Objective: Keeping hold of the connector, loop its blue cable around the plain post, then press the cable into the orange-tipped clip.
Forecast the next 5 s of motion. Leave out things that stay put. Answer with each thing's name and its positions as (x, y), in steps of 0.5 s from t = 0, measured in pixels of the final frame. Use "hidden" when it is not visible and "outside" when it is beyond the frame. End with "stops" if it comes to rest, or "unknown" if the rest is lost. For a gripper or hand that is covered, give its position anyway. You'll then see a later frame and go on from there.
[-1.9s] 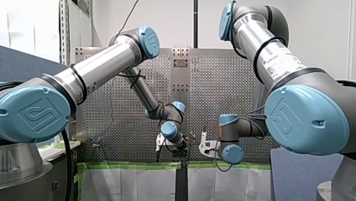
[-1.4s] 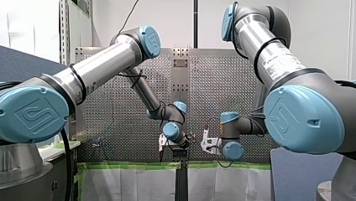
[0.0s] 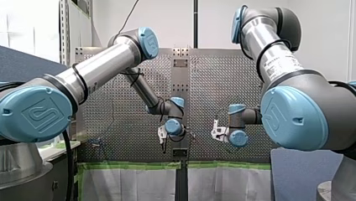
robot's left gripper: (183, 131) (181, 131) (180, 131) (179, 133) (177, 131) (180, 129) (187, 140) (182, 158) (175, 159) (186, 147) (189, 147)

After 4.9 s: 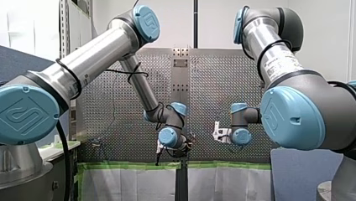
robot's left gripper: (189, 147) (185, 147) (187, 141) (194, 137) (190, 139) (189, 140) (184, 144) (176, 152) (175, 153) stops
robot's right gripper: (230, 136) (229, 136) (229, 136) (229, 136) (229, 136) (229, 136) (228, 138) (219, 142) (215, 142) (211, 140) (213, 147)

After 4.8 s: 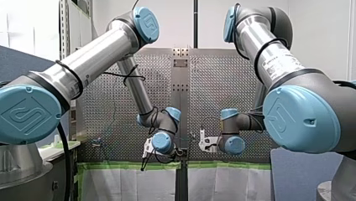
robot's left gripper: (174, 153) (174, 154) (176, 145) (176, 123) (178, 102) (176, 113) (171, 127) (166, 129) (174, 137) (170, 138) (167, 138)
robot's right gripper: (212, 143) (213, 152) (208, 152) (207, 160) (208, 163) (207, 163) (205, 162) stops

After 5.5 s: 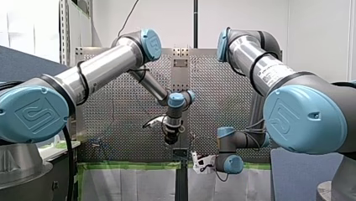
blue cable with connector: (166, 153) (166, 154) (166, 155) (166, 157) (165, 159) (165, 162) (165, 160) (166, 158) (167, 157) (168, 155) (169, 152)
robot's left gripper: (171, 146) (172, 152) (171, 158) (168, 168) (166, 175) (165, 173) (168, 166) (169, 155) (171, 158) (172, 156) (175, 146)
robot's right gripper: (202, 161) (201, 161) (201, 161) (201, 161) (201, 161) (201, 161) (202, 160) (205, 158) (208, 157) (210, 150) (215, 147)

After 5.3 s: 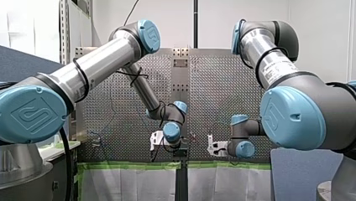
blue cable with connector: (170, 150) (170, 150) (171, 150) (172, 150) (172, 149) (172, 146) stops
robot's left gripper: (176, 145) (179, 143) (180, 147) (180, 147) (180, 148) (183, 142) (185, 141) (184, 140) (183, 140) (184, 142) (181, 138)
robot's right gripper: (217, 147) (219, 146) (222, 145) (224, 144) (225, 144) (225, 142) (226, 140) (226, 139) (226, 138) (227, 137) (228, 135)

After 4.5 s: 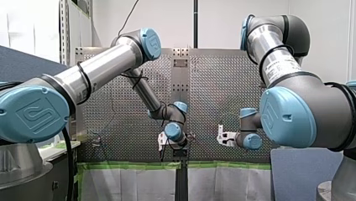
robot's left gripper: (184, 142) (181, 138) (180, 134) (177, 132) (176, 131) (177, 132) (176, 134) (181, 137) (185, 136) (188, 142) (191, 140)
robot's right gripper: (227, 137) (228, 135) (229, 132) (231, 130) stops

